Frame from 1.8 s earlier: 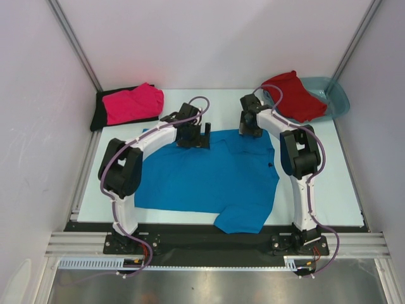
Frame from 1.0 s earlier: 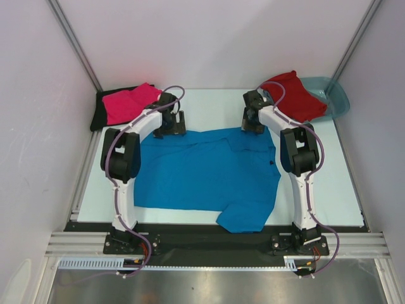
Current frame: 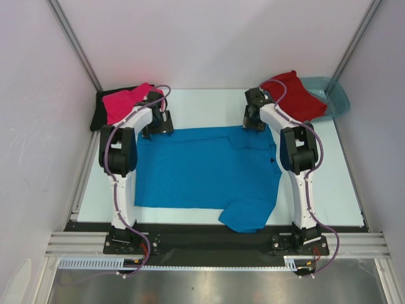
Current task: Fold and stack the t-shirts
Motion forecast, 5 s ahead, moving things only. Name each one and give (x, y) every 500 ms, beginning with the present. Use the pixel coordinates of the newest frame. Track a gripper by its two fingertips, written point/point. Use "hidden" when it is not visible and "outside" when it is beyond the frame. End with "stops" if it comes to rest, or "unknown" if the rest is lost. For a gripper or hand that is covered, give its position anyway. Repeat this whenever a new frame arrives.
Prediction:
robot's left gripper: (150, 139)/(169, 135) (150, 130)/(170, 125) (160, 167)/(179, 162) (147, 190)/(167, 182) (143, 198)/(163, 191) (141, 198)/(162, 190) (142, 197)/(163, 190) (146, 196)/(167, 189) (152, 192)/(173, 187) (155, 191)/(176, 187) (155, 191)/(176, 187)
robot's right gripper: (249, 130)/(258, 132) (255, 129)/(266, 131) (258, 171)/(270, 175) (258, 210)/(270, 215) (259, 223)/(271, 227) (258, 223)/(264, 225) (258, 221)/(258, 221) (260, 204)/(260, 204) (259, 185)/(259, 185) (247, 175)/(247, 175) (241, 174)/(241, 174)

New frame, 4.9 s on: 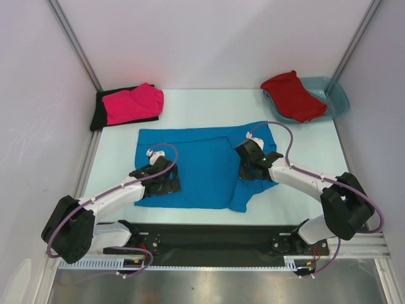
robot's left gripper: (155, 191)/(176, 187) (155, 191)/(176, 188) (156, 191)/(177, 188) (157, 191)/(178, 189) (157, 191)/(178, 189) (157, 191)/(178, 189) (152, 185)/(173, 180) (155, 183)/(175, 179) (182, 176)/(202, 178) (209, 172)/(226, 177) (227, 170)/(242, 173)
robot's right gripper: (242, 176)/(242, 176) (240, 175)/(240, 175) (236, 174)/(236, 174) (240, 173)/(240, 173) (253, 171)/(253, 171) (256, 170)/(256, 170) (263, 168)/(263, 168) (260, 168)/(265, 169) (256, 158)/(269, 161) (254, 170)/(267, 173) (257, 167)/(270, 170)

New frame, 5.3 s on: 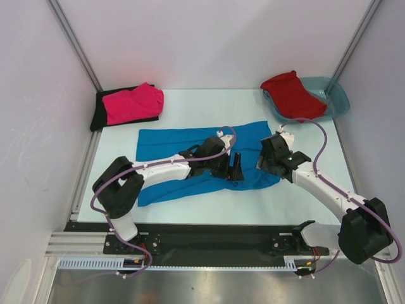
robot's left gripper: (229, 176)/(244, 179) (228, 184)/(238, 187) (226, 179)/(239, 183) (233, 177)/(237, 178) (235, 173)/(235, 173) (211, 159)/(228, 159) (212, 162)/(231, 162) (211, 162)/(230, 162) (210, 162)/(229, 163) (210, 163)/(229, 164) (206, 164)/(225, 165)
robot's right gripper: (261, 165)/(274, 169) (262, 167)/(276, 171) (262, 168)/(276, 172) (262, 168)/(276, 173) (263, 168)/(276, 173) (262, 170)/(276, 174) (255, 167)/(268, 171) (250, 165)/(255, 167) (249, 163)/(249, 163) (244, 143)/(245, 144) (250, 148)/(262, 152)

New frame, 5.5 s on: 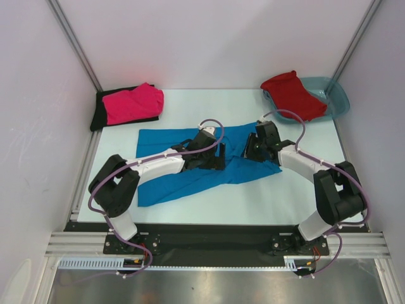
blue t-shirt: (203, 159) (203, 159) (203, 159) (203, 159) (203, 158) (203, 158) (203, 158) (203, 158) (204, 158) (208, 161) (211, 163)
robot's left gripper: (205, 164)/(224, 165) (206, 162)/(225, 162) (214, 160)/(228, 160) (219, 158)/(221, 158) (205, 157)/(211, 157) (202, 163)/(213, 163) (200, 172)/(212, 173) (199, 171)/(213, 173) (199, 171)/(213, 173) (197, 173)/(211, 175) (178, 174)/(198, 177)
robot's right gripper: (242, 156)/(248, 157) (231, 154)/(241, 157) (234, 152)/(234, 152) (233, 139)/(233, 139) (232, 133)/(243, 134) (256, 150)/(269, 151) (265, 171)/(278, 173) (268, 167)/(282, 169) (276, 169)/(276, 169) (283, 179)/(285, 179) (266, 179)/(285, 182)

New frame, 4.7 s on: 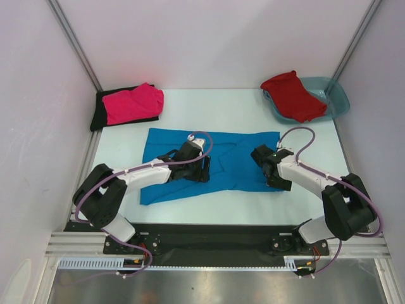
robot's left gripper: (195, 176)/(209, 178) (166, 177)/(187, 176) (146, 195)/(164, 184) (133, 206)/(149, 191) (138, 208)/(148, 198) (144, 202)/(146, 200) (140, 189)/(145, 186) (138, 192)/(150, 185) (137, 201)/(149, 192) (139, 204)/(147, 198) (143, 197)/(143, 197)
robot's right gripper: (277, 186)/(288, 188) (253, 163)/(272, 166) (233, 165)/(251, 164) (234, 163)/(252, 162) (239, 162)/(257, 161) (241, 163)/(259, 162) (241, 163)/(259, 162) (242, 163)/(260, 162) stops

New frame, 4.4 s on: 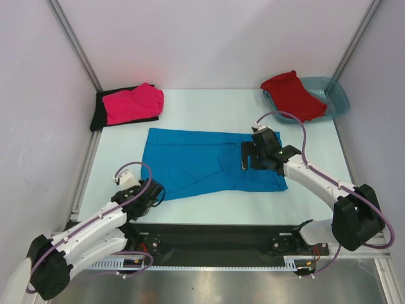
robot's left gripper: (138, 205)/(149, 197) (144, 199)/(144, 199) (142, 179)/(143, 179) (143, 177)/(145, 177) (132, 172)/(151, 168) (130, 164)/(151, 158) (163, 165)/(183, 161) (166, 167)/(185, 164) (165, 165)/(184, 162) (164, 165)/(184, 163) (160, 165)/(179, 162)
robot's right gripper: (243, 165)/(261, 164) (244, 165)/(262, 164) (244, 164)/(263, 164) (245, 164)/(263, 164) (246, 165)/(264, 165) (240, 169)/(257, 168) (232, 174)/(247, 173) (219, 158)/(234, 156) (223, 160)/(227, 159) (228, 158)/(228, 158) (237, 150)/(237, 150)

